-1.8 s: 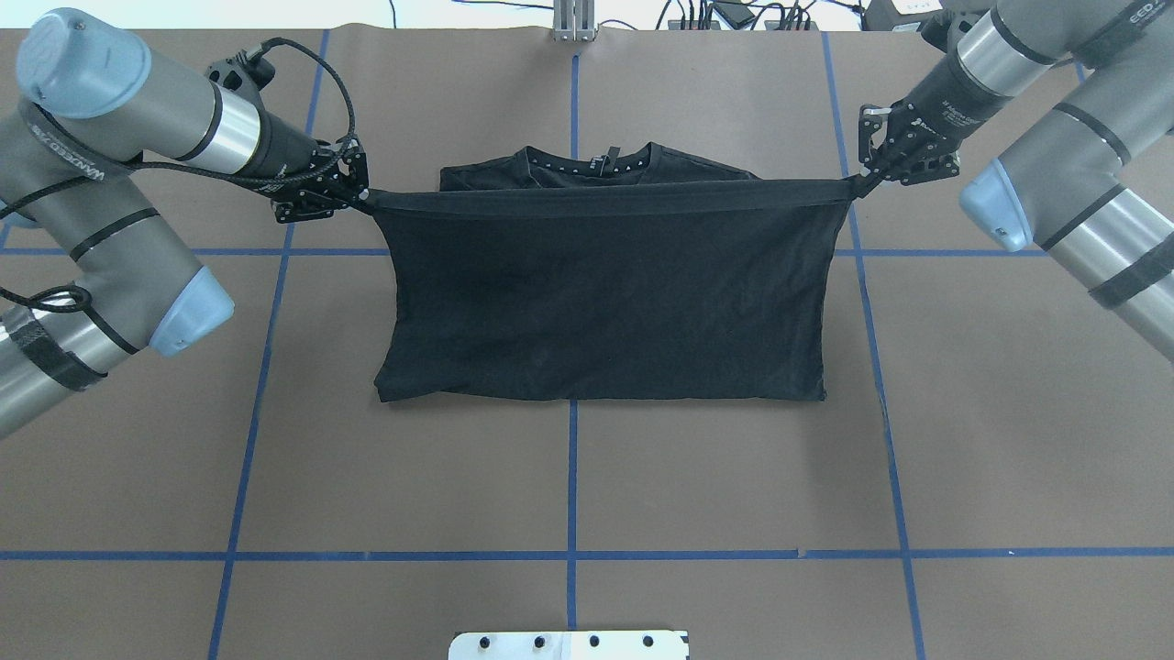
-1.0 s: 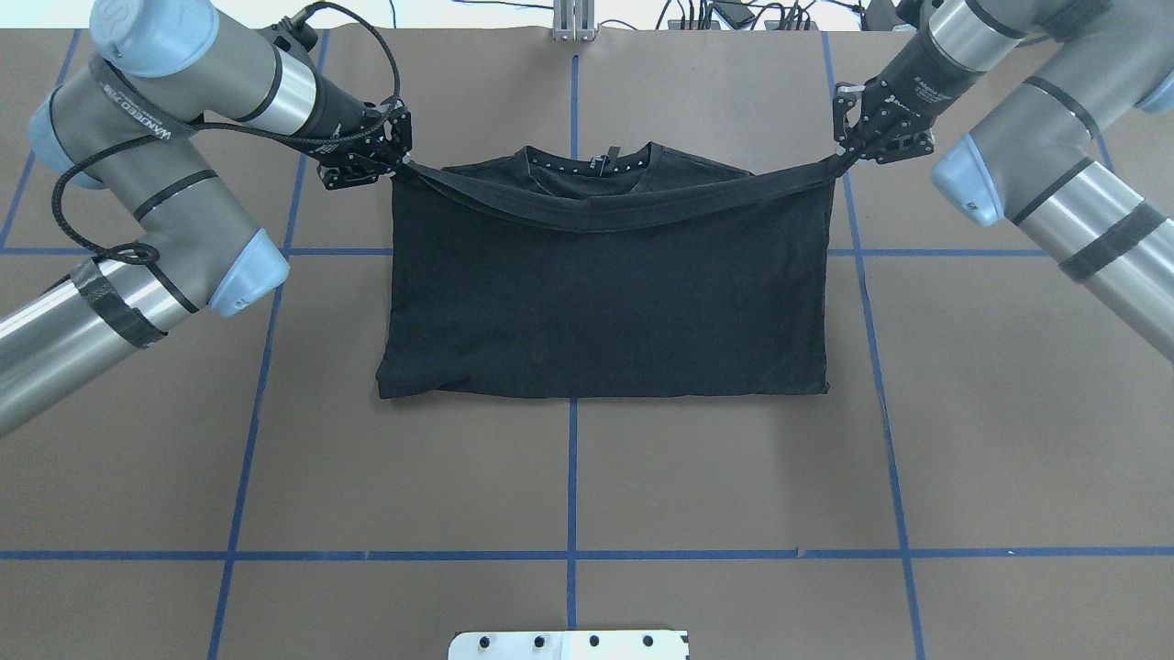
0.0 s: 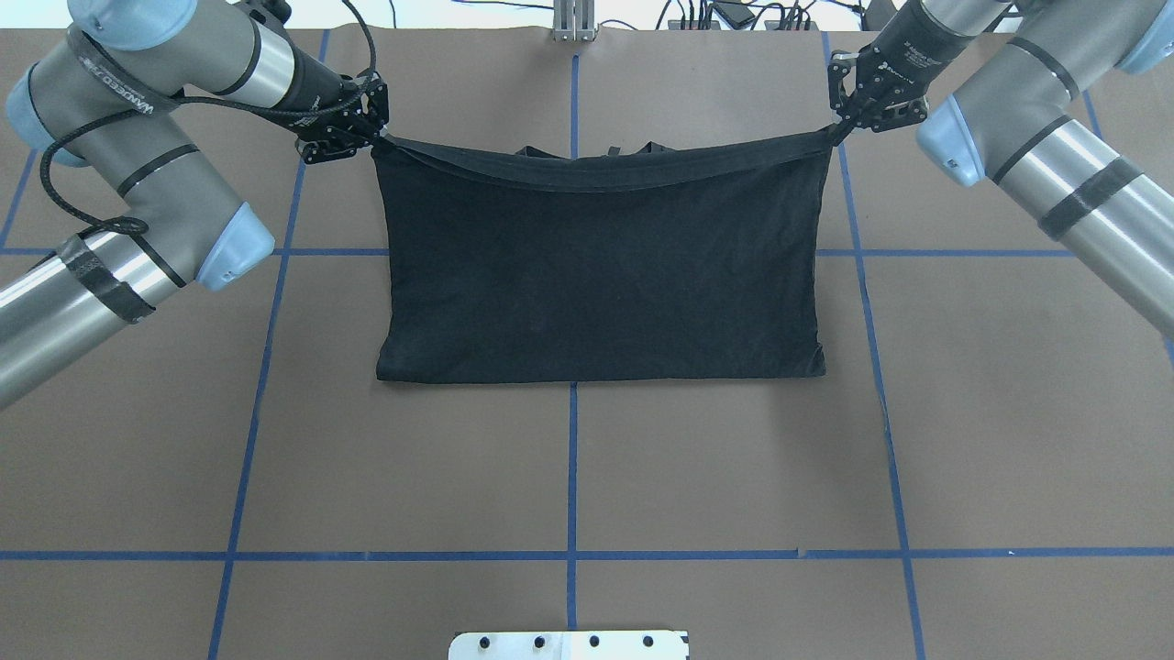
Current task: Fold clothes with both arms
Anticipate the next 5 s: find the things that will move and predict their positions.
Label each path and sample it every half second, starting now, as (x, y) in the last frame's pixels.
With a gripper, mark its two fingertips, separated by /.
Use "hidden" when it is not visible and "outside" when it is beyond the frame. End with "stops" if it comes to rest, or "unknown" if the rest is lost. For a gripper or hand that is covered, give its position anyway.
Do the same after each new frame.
robot's left gripper: (390, 146)/(391, 146) (386, 149)/(387, 149) (392, 148)/(393, 147) (402, 148)/(402, 147) (397, 152)/(411, 139) (373, 157)/(424, 109) (376, 152)/(429, 101) stops
robot's right gripper: (829, 141)/(830, 142) (836, 147)/(838, 148) (823, 138)/(825, 139) (810, 135)/(812, 137) (793, 128)/(823, 143) (792, 142)/(853, 172) (779, 268)/(842, 286) (772, 324)/(835, 337) (769, 345)/(829, 355) (786, 353)/(806, 356) (798, 392)/(799, 392)

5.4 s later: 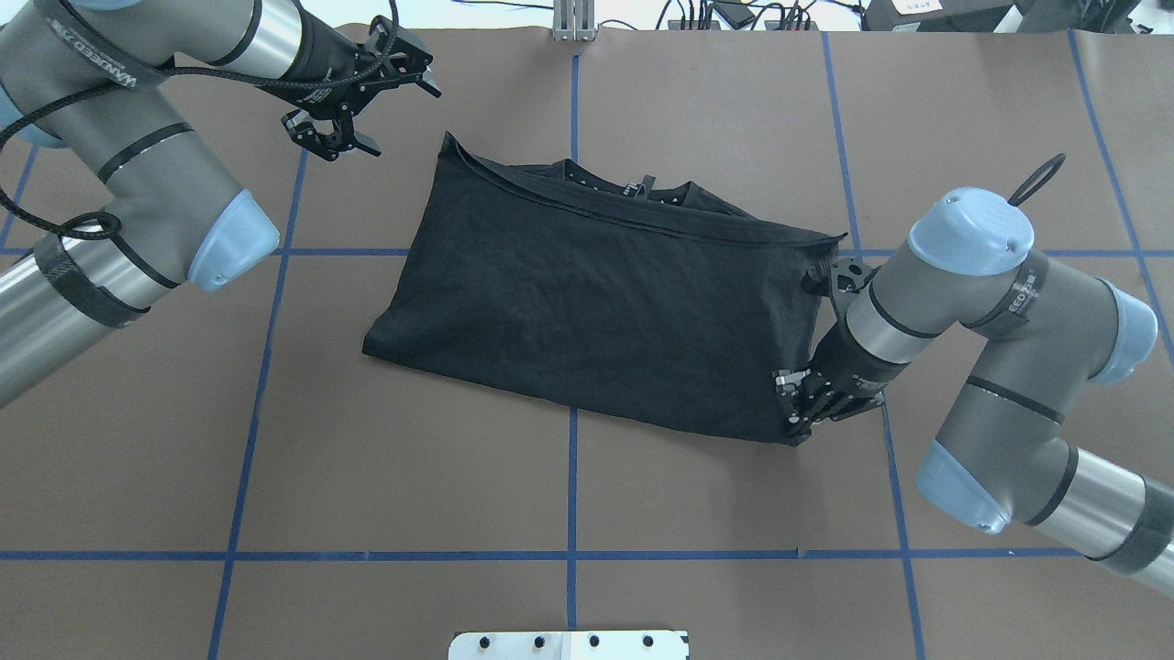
black T-shirt: (607, 299) (607, 370) (605, 420) (605, 420) (605, 420) (605, 420) (605, 420) (605, 420) (606, 420) (598, 414) (583, 395)
robot's left gripper: (378, 146)/(433, 93) (376, 147)/(431, 94) (385, 194)/(441, 147) (394, 286)/(452, 248) (365, 303)/(419, 269) (358, 301)/(406, 271) (359, 304)/(405, 275) (367, 316)/(412, 288) (392, 326)/(410, 315) (401, 316)/(404, 314) (369, 254)/(372, 252)
robot's right gripper: (768, 480)/(769, 480) (678, 619)/(679, 619) (647, 603)/(687, 608) (675, 428)/(750, 452) (695, 369)/(768, 398) (699, 360)/(772, 390) (701, 360)/(774, 389) (703, 359)/(775, 389) (704, 357)/(776, 387) (706, 352)/(779, 382) (711, 344)/(783, 375)

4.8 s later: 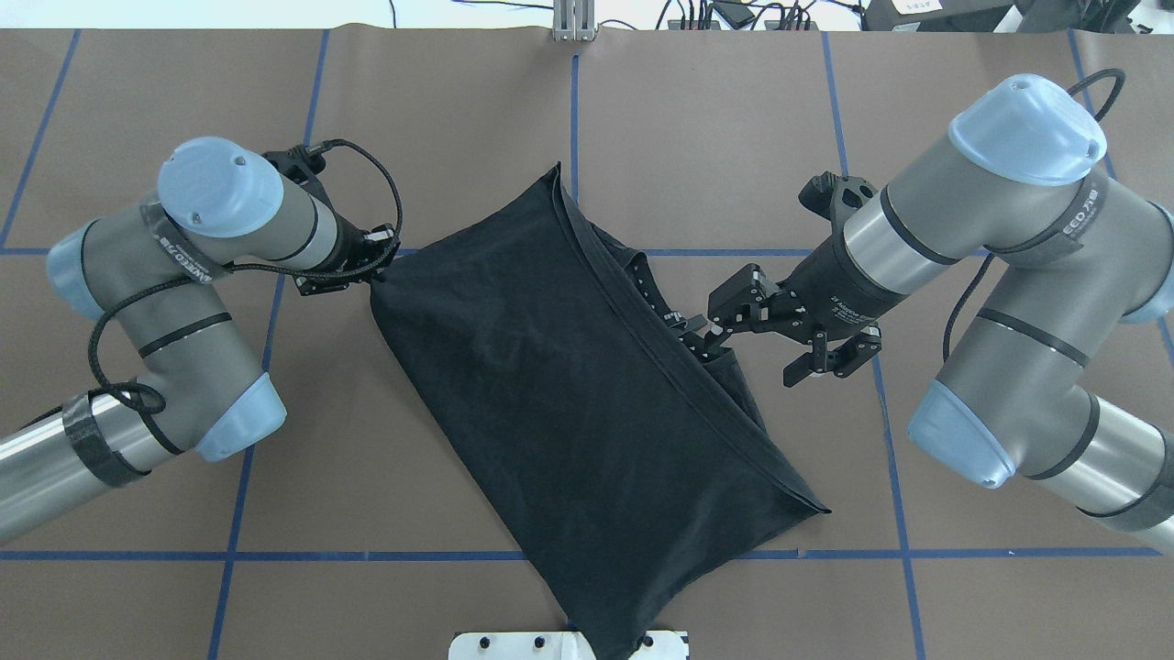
black T-shirt: (585, 403) (579, 380) (573, 357) (569, 339) stops
robot's left gripper: (378, 281)/(381, 279) (390, 207)/(393, 206) (447, 165)/(450, 163) (461, 144)/(464, 143) (452, 136)/(489, 121) (406, 149)/(469, 132) (365, 179)/(431, 164) (354, 190)/(421, 175) (353, 193)/(419, 177) stops
robot's right gripper: (708, 348)/(781, 379) (718, 331)/(789, 363) (727, 313)/(797, 344) (733, 306)/(803, 337) (725, 298)/(795, 327) (683, 367)/(755, 378) (677, 456)/(750, 442) (672, 498)/(741, 474) (677, 512)/(743, 486) (684, 500)/(750, 473) (696, 487)/(761, 460)

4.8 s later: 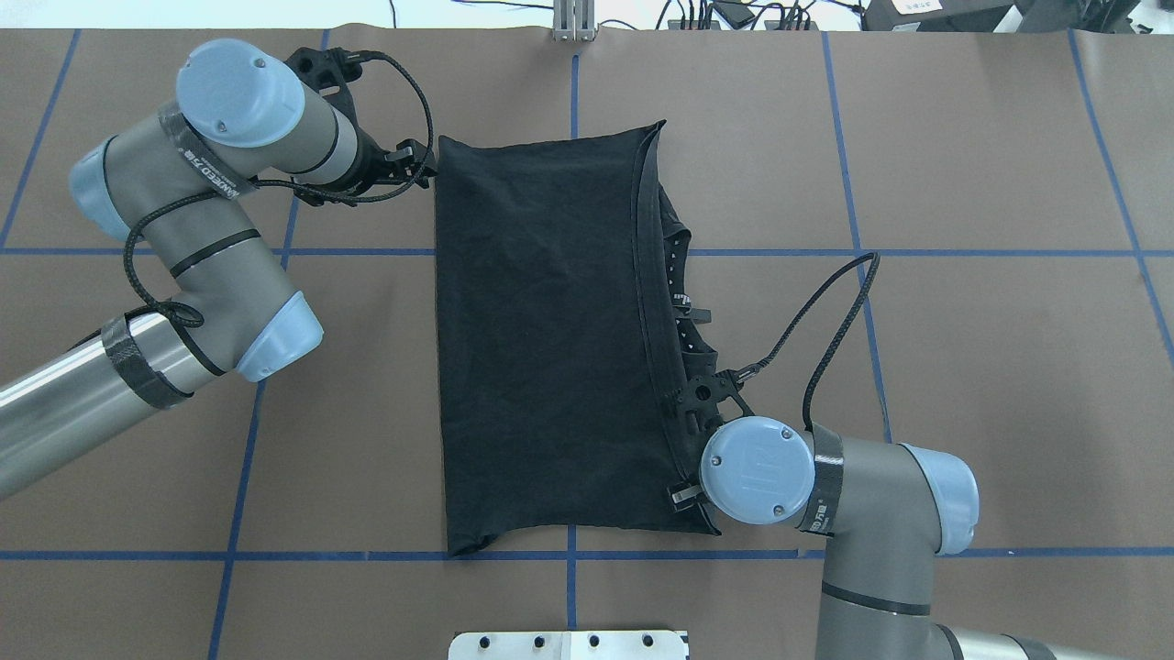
robot's left gripper: (356, 198)/(422, 183) (362, 203)/(427, 185) (369, 205)/(434, 187) (370, 205)/(435, 186) (369, 205)/(434, 188) (370, 206)/(435, 188) (372, 206)/(437, 188) (373, 206)/(438, 187) (373, 205)/(439, 187) (384, 194)/(451, 176) (392, 188)/(460, 169)
robot's right gripper: (691, 492)/(756, 465) (716, 479)/(780, 453) (751, 466)/(816, 439) (726, 439)/(793, 414) (676, 412)/(741, 389) (686, 404)/(749, 380) (745, 365)/(807, 340) (757, 345)/(820, 320) (681, 304)/(743, 279) (655, 291)/(715, 267) (668, 288)/(727, 264)

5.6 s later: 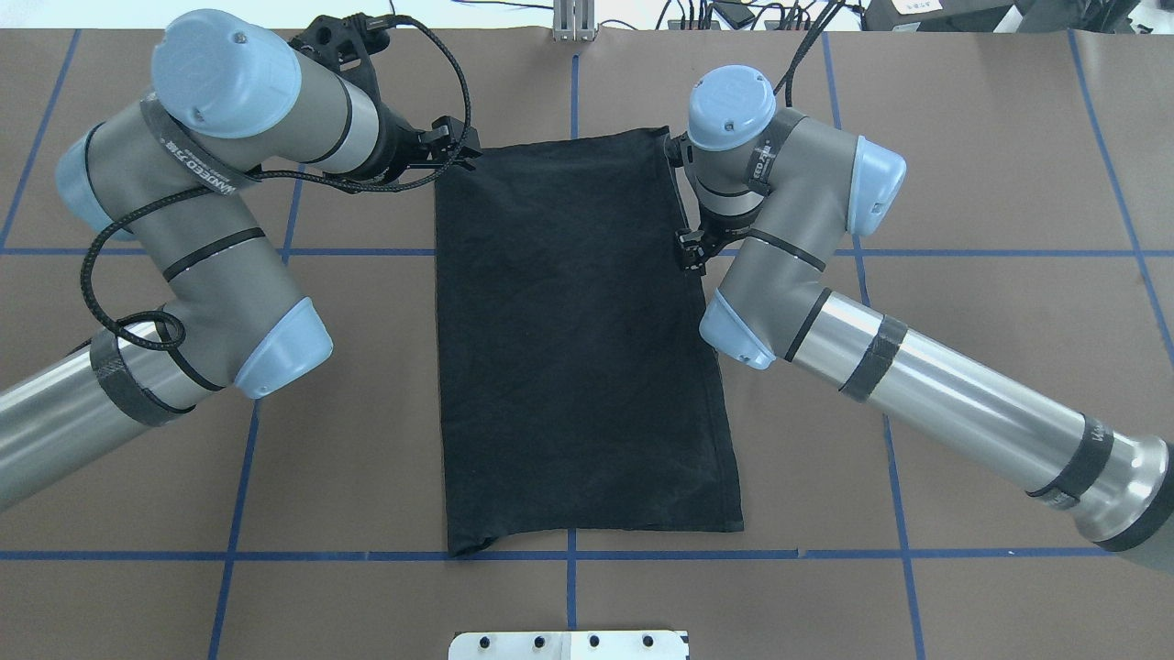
robot's left gripper: (399, 182)/(469, 163) (402, 180)/(472, 161) (401, 181)/(470, 162) (402, 181)/(471, 161) (403, 180)/(472, 161) (402, 180)/(472, 161) (391, 235)/(460, 214) (385, 381)/(446, 353) (414, 507)/(472, 472) (439, 556)/(495, 518) (455, 557)/(509, 521)
robot's right gripper: (705, 270)/(764, 246) (714, 247)/(774, 224) (674, 220)/(733, 197) (668, 219)/(725, 196) (685, 222)/(740, 199) (684, 205)/(741, 186) (710, 228)/(774, 221) (741, 314)/(811, 317) (712, 393)/(784, 398) (720, 411)/(792, 415) (721, 413)/(792, 417)

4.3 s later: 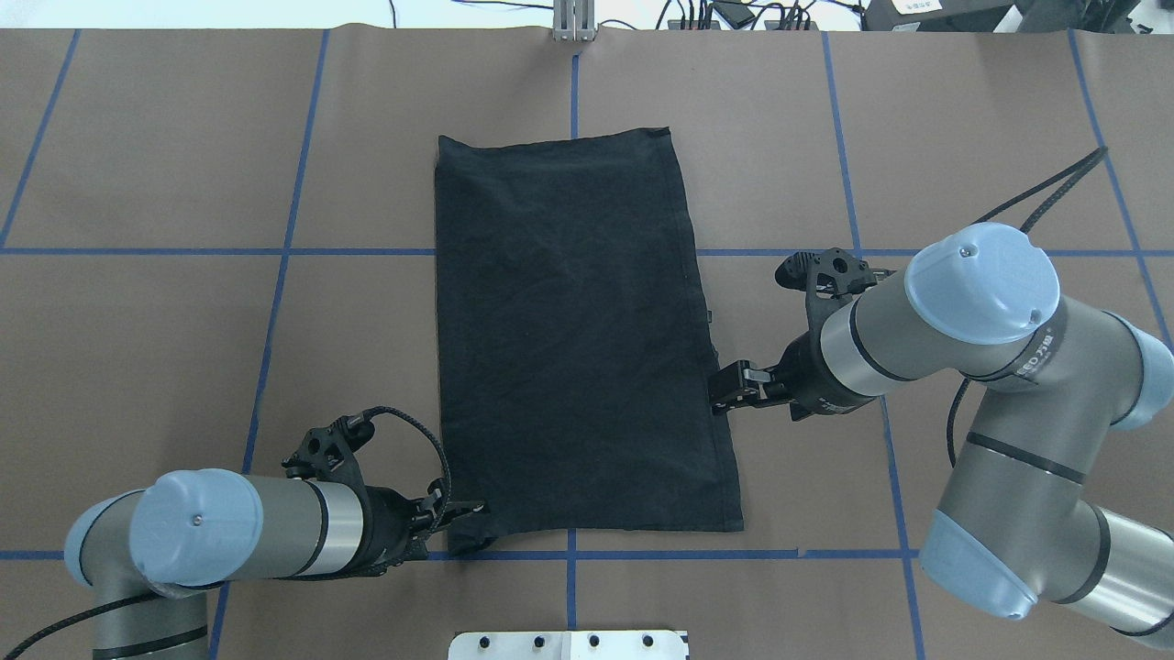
robot's left gripper: (428, 545)/(485, 507) (451, 558)/(506, 520) (458, 556)/(508, 522) (490, 536)/(493, 535) (492, 528)/(494, 527) stops
robot's right gripper: (716, 407)/(788, 412) (721, 412)/(792, 417) (721, 413)/(792, 418) (719, 417)/(790, 423) (687, 468)/(760, 483) (664, 481)/(736, 497) (677, 483)/(749, 498) (678, 481)/(750, 494) (666, 477)/(737, 488) (669, 484)/(739, 495) (668, 493)/(738, 504)

